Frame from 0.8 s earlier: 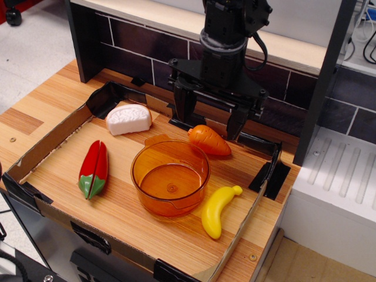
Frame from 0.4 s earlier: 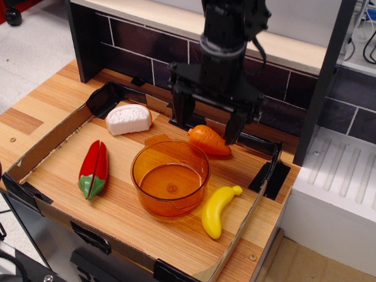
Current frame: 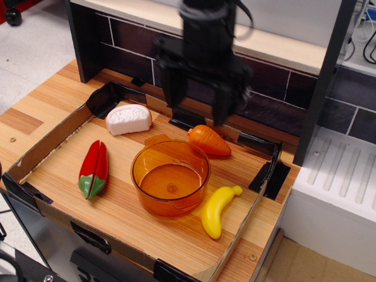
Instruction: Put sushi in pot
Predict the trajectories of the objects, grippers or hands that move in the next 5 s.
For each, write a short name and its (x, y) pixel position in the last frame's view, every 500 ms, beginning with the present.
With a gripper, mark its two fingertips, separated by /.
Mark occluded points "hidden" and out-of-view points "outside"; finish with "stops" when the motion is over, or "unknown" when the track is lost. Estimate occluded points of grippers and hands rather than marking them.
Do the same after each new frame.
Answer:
white toy sushi: (129, 119) (129, 119) (129, 119) (129, 119) (129, 119) (128, 119) (129, 119) (130, 94) (152, 100) (173, 135) (170, 159)
black robot gripper: (173, 107)/(219, 125) (155, 104)/(193, 121) (136, 100)/(166, 117) (118, 97)/(140, 113) (110, 103)/(129, 119) (109, 114)/(127, 131) (116, 120)/(128, 133) (117, 96)/(129, 109) (137, 103)/(150, 116) (155, 137)/(169, 152) (153, 161)/(166, 177)

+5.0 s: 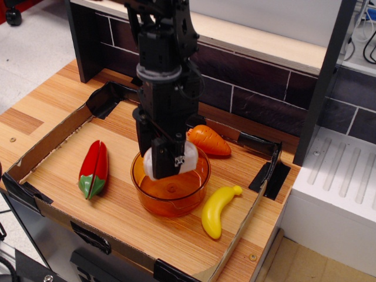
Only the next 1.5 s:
white toy sushi: (170, 159) (170, 168) (164, 177) (162, 181)
black robot gripper: (153, 161)/(166, 177) (153, 170)/(166, 185) (151, 165)/(170, 191) (142, 139)/(168, 167)

